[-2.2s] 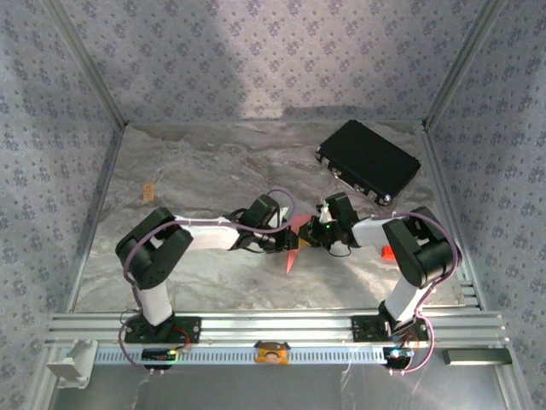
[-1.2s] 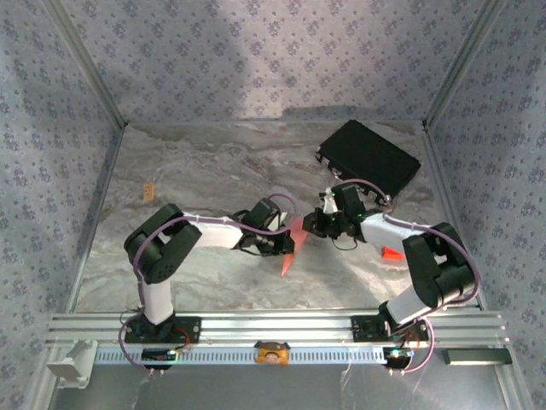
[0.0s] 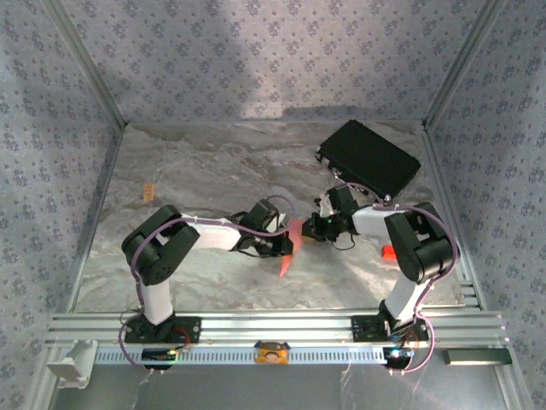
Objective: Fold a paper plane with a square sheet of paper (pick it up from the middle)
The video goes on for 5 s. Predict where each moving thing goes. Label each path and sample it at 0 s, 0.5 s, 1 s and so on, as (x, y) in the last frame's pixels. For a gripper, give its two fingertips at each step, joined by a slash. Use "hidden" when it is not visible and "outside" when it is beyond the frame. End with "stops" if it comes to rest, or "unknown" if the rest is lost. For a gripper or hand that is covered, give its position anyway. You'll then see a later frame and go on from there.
robot's left gripper: (292, 253)/(292, 253) (292, 253)/(292, 253) (292, 254)/(292, 254) (292, 253)/(292, 253) (292, 253)/(292, 253) (292, 253)/(292, 253) (292, 253)/(292, 253) (292, 253)/(292, 253) (294, 252)/(295, 252) (299, 250)/(300, 250) (289, 268)/(291, 267)
robot's right gripper: (302, 234)/(303, 234) (312, 224)/(313, 225) (306, 222)/(308, 223) (309, 222)/(310, 222) (311, 211)/(314, 212) (296, 230)/(297, 230) (313, 219)/(314, 220) (301, 222)/(302, 223) (301, 233)/(301, 233) stops

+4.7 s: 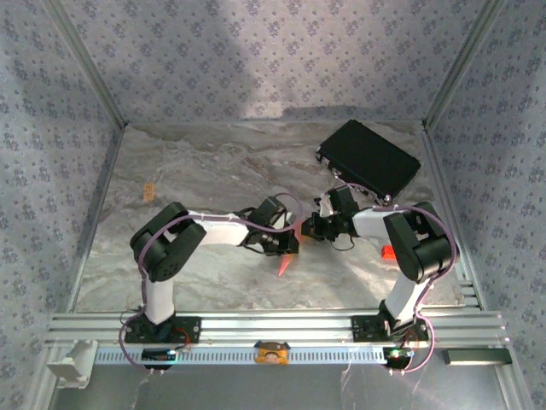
pink folded paper sheet: (295, 239) (295, 239) (295, 239) (295, 239) (295, 238) (295, 237) (296, 237) (296, 237) (288, 236) (279, 235) (270, 234)
robot's left gripper: (297, 253)/(298, 253) (281, 275)/(284, 275) (275, 259)/(277, 259) (277, 247)/(281, 247) (279, 251)/(283, 250) (281, 249)/(285, 248) (284, 250)/(289, 248) (288, 255)/(292, 254) (291, 254)/(292, 254) (280, 240)/(280, 240) (267, 242)/(267, 242)
robot's right gripper: (301, 232)/(301, 233) (302, 232)/(302, 232) (302, 231)/(304, 232) (309, 238)/(314, 240) (305, 242)/(309, 244) (303, 247)/(306, 248) (302, 247)/(305, 248) (300, 247)/(302, 247) (300, 246)/(302, 247) (307, 241)/(309, 242) (303, 240)/(306, 242)

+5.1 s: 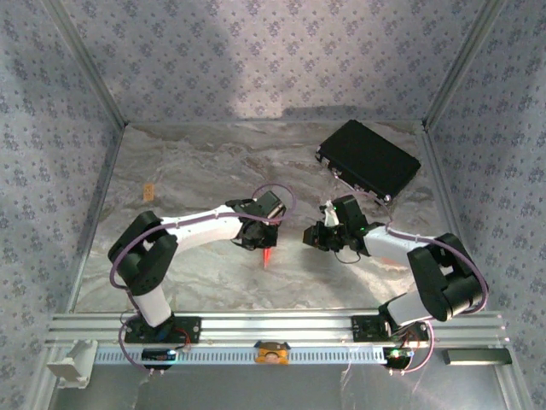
robot's left gripper: (266, 243)/(267, 243) (265, 246)/(266, 246) (265, 247)/(268, 247) (266, 248)/(270, 248) (265, 247)/(274, 248) (264, 245)/(277, 245) (260, 243)/(275, 242) (240, 224)/(259, 221) (151, 209)/(181, 196) (150, 203)/(180, 198) (155, 198)/(184, 196)
robot's right gripper: (302, 239)/(305, 241) (302, 240)/(305, 241) (302, 242)/(305, 243) (302, 242)/(305, 243) (303, 241)/(305, 242) (307, 236)/(310, 237) (314, 232)/(319, 234) (348, 199)/(366, 204) (364, 206)/(389, 207) (361, 201)/(390, 201) (366, 196)/(395, 197)

